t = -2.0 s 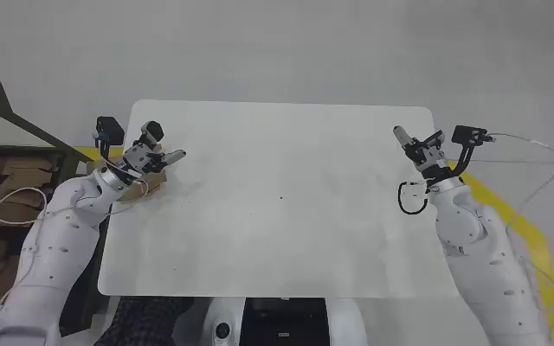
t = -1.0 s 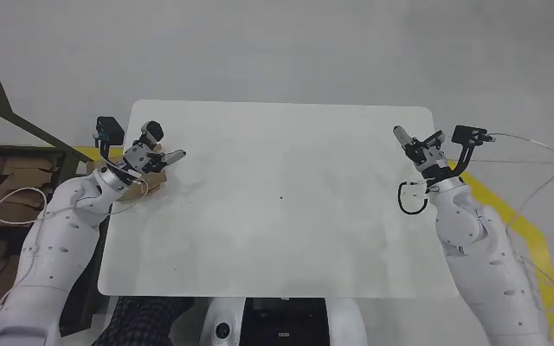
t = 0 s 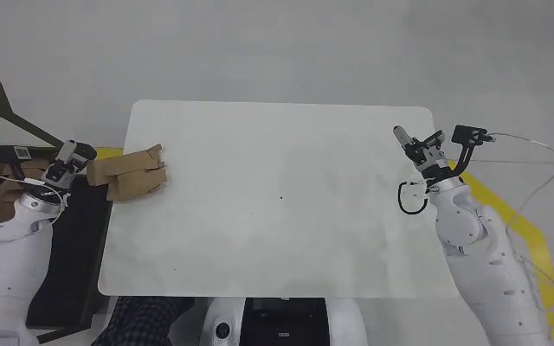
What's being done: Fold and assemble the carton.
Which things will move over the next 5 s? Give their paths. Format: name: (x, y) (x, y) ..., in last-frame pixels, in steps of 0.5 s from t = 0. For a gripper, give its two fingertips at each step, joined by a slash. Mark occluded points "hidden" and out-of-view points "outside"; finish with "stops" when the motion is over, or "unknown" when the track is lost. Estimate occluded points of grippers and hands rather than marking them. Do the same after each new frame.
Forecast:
brown cardboard carton: (130, 173) (130, 173) (130, 173) (130, 173) (130, 173) (132, 172) (123, 158) (148, 150) (191, 149) (225, 155) (231, 157)
robot's left gripper: (88, 145)/(71, 142) (86, 145)/(67, 139) (61, 166)/(34, 151) (82, 187)/(71, 165) (97, 179)/(93, 157) (103, 168)/(102, 162) (94, 148)/(94, 148) (106, 126)/(105, 125) (168, 124)/(168, 124) (205, 129)/(205, 129) (205, 130)/(205, 130)

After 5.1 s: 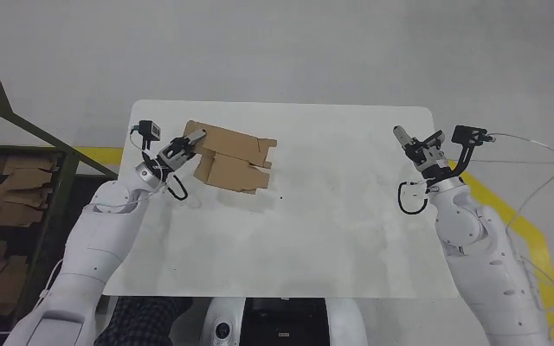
brown cardboard carton: (231, 157) (272, 164) (284, 176) (289, 189) (289, 189) (289, 189) (289, 189) (288, 189) (287, 189) (288, 189) (301, 172)
robot's left gripper: (205, 130)/(205, 130) (253, 129)/(253, 129) (285, 147)/(285, 147) (289, 151)/(289, 151) (289, 151)/(289, 151) (289, 151)/(289, 151) (289, 151)/(289, 151) (289, 151)/(289, 151) (289, 151)/(289, 151) (285, 153)/(290, 148) (280, 153)/(286, 147)
robot's right gripper: (394, 128)/(428, 131) (394, 128)/(428, 131) (394, 128)/(428, 131) (394, 128)/(428, 131) (394, 128)/(428, 131) (373, 151)/(398, 144) (332, 191)/(336, 174) (310, 199)/(310, 186) (300, 194)/(299, 192) (298, 194)/(298, 194) (317, 179)/(317, 179)

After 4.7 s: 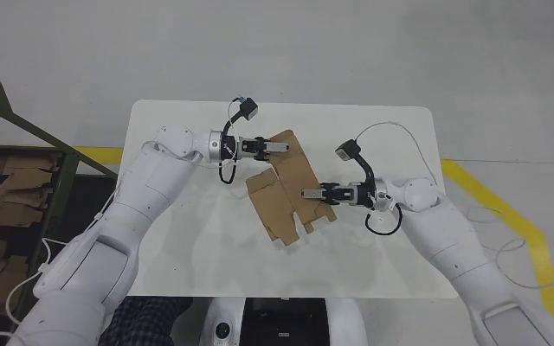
brown cardboard carton: (289, 189) (308, 162) (318, 149) (323, 142) (318, 144) (315, 145) (312, 152) (312, 159) (313, 164) (314, 161) (321, 158)
robot's left gripper: (281, 153)/(287, 147) (280, 153)/(286, 147) (280, 153)/(286, 147) (282, 154)/(288, 148) (290, 160)/(295, 152) (299, 158)/(300, 156) (298, 163)/(298, 163) (297, 171)/(297, 171) (297, 173)/(297, 173) (296, 170)/(296, 170) (280, 159)/(276, 144)
robot's right gripper: (301, 193)/(301, 193) (319, 171)/(319, 171) (329, 158)/(329, 158) (330, 151)/(330, 151) (322, 153)/(322, 153) (320, 154)/(320, 154) (342, 151)/(337, 157) (345, 156)/(340, 158) (334, 154)/(331, 156) (325, 157)/(325, 157) (337, 153)/(337, 153)

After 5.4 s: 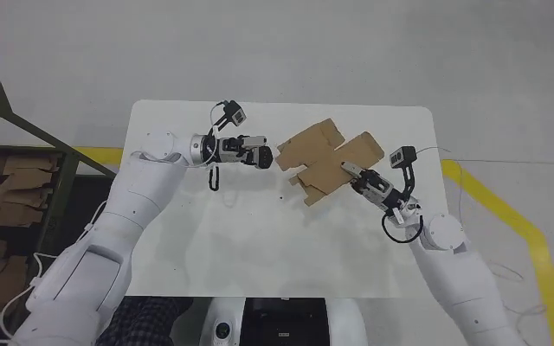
brown cardboard carton: (328, 161) (326, 159) (324, 158) (322, 158) (318, 165) (315, 177) (315, 181) (316, 180) (319, 176) stops
robot's left gripper: (272, 158)/(265, 140) (282, 160)/(276, 140) (293, 159)/(291, 145) (294, 151)/(294, 151) (289, 155)/(289, 155) (294, 170)/(294, 170) (294, 173)/(294, 172) (293, 171)/(293, 171) (272, 163)/(270, 150) (280, 166)/(277, 154) (282, 164)/(277, 153)
robot's right gripper: (341, 163)/(341, 163) (336, 164)/(336, 164) (333, 163)/(333, 163) (331, 163)/(331, 163) (355, 160)/(351, 171) (362, 182)/(357, 184) (344, 190)/(341, 191) (340, 191)/(340, 191) (346, 186)/(346, 186) stops

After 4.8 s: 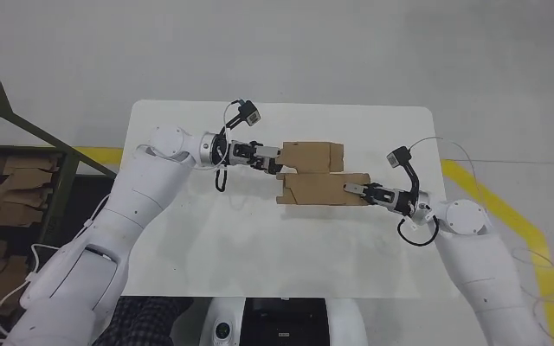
brown cardboard carton: (319, 175) (319, 175) (313, 177) (312, 178) (313, 176) (316, 173) (317, 172) (313, 172) (306, 174) (305, 177) (306, 181)
robot's left gripper: (283, 164)/(278, 152) (282, 163)/(275, 153) (283, 159)/(278, 149) (284, 158)/(284, 148) (291, 155)/(294, 151) (293, 155)/(296, 153) (294, 156)/(294, 156) (294, 159)/(294, 159) (295, 165)/(295, 165) (297, 169)/(298, 169) (297, 173)/(297, 173)
robot's right gripper: (343, 186)/(343, 186) (342, 187)/(342, 187) (339, 189)/(339, 189) (338, 190)/(338, 190) (340, 188)/(340, 188) (341, 187)/(341, 187) (343, 186)/(343, 186) (349, 182)/(346, 185) (378, 175)/(368, 176) (339, 186)/(332, 180) (336, 177)/(330, 175)

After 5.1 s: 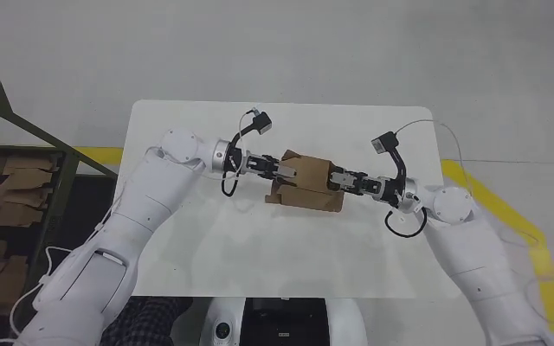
robot's left gripper: (297, 174)/(297, 174) (296, 175)/(296, 175) (294, 175)/(294, 175) (293, 175)/(293, 175) (294, 176)/(294, 176) (294, 177)/(294, 177) (289, 178)/(291, 177) (289, 175)/(287, 177) (299, 174)/(298, 178) (297, 164)/(296, 168) (288, 161)/(286, 163)
robot's right gripper: (333, 177)/(327, 177) (325, 178)/(318, 180) (322, 176)/(317, 180) (318, 175)/(314, 178) (315, 175)/(313, 176) (314, 176)/(314, 176) (314, 177)/(314, 177) (312, 177)/(311, 177) (306, 178)/(306, 178) (312, 177)/(312, 177) (317, 177)/(317, 177)

